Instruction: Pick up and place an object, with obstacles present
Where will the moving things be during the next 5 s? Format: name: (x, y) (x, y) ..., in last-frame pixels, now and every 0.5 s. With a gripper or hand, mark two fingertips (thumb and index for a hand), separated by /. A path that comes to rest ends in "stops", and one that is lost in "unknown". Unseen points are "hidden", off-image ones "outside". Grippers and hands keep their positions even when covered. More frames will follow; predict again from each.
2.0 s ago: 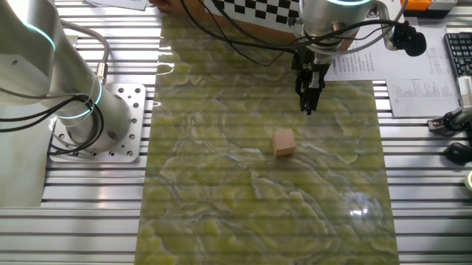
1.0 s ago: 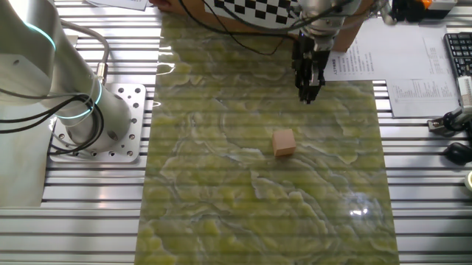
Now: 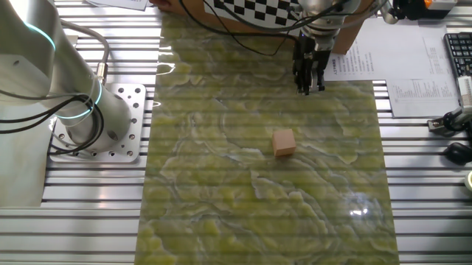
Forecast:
gripper: (300, 94)/(300, 94) (300, 94)/(300, 94) (298, 97)/(298, 97) (297, 98)/(297, 98) (297, 100)/(297, 100) (295, 103)/(295, 103) (293, 105)/(293, 105) (292, 107)/(292, 107) (291, 110)/(291, 110) (288, 119)/(288, 119) (284, 125)/(287, 134)

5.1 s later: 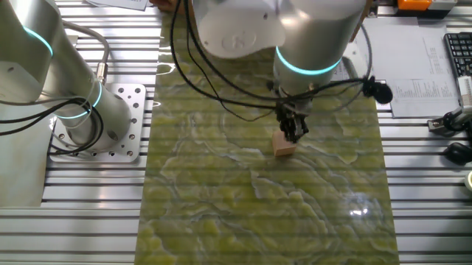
small wooden cube: (284, 142) (284, 142) (284, 142) (284, 142) (284, 142) (283, 143) (283, 143) (283, 143) (283, 143) (287, 137) (295, 120)
cardboard sheet with checkerboard: (265, 22) (265, 28) (264, 34) (264, 38) (265, 36) (266, 35) stops
human hand: (175, 8)/(167, 11) (172, 29)/(164, 32) (170, 50)/(161, 53) (167, 67)/(159, 70) stops
gripper: (284, 125)/(288, 136) (281, 125)/(288, 147) (281, 124)/(291, 151) (281, 124)/(290, 152) (280, 124)/(289, 151) (283, 128)/(289, 149) (283, 128)/(291, 148) (283, 129)/(290, 148) (284, 132)/(289, 147) (287, 131)/(293, 147) (294, 118)/(301, 135)

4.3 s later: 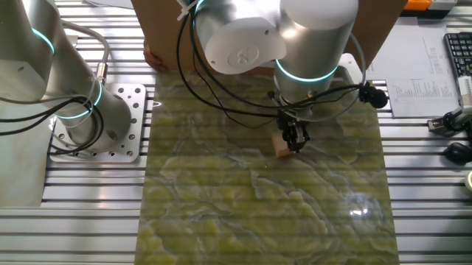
small wooden cube: (284, 144) (292, 127) (299, 110) (307, 93) (313, 73) (316, 68) (320, 65) (330, 44) (347, 15) (357, 3) hidden
gripper: (285, 132)/(291, 147) (291, 125)/(297, 141) (300, 101)/(307, 118) (309, 76)/(316, 93) (316, 54)/(324, 72) (319, 52)/(327, 69) (319, 52)/(329, 67) (329, 18)/(342, 33) outside/(358, 6) outside outside

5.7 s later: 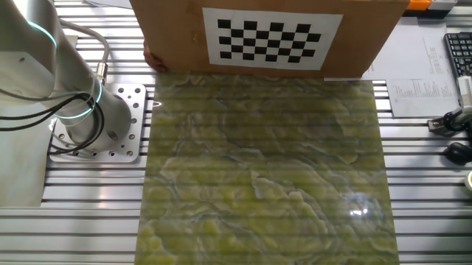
gripper: outside outside outside outside outside/(325, 11) (319, 9)/(322, 22) (317, 16)/(319, 29) stops

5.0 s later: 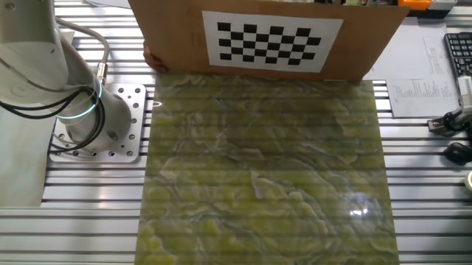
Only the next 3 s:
cardboard sheet with checkerboard: (268, 38) (267, 41) (255, 44) (236, 48) (225, 41) (214, 19) (212, 12)
gripper: (317, 13)/(321, 30) outside/(331, 20) (323, 1)/(328, 24) (322, 11)/(325, 23) (333, 23)/(333, 23) (345, 33)/(345, 33) (358, 39)/(358, 39)

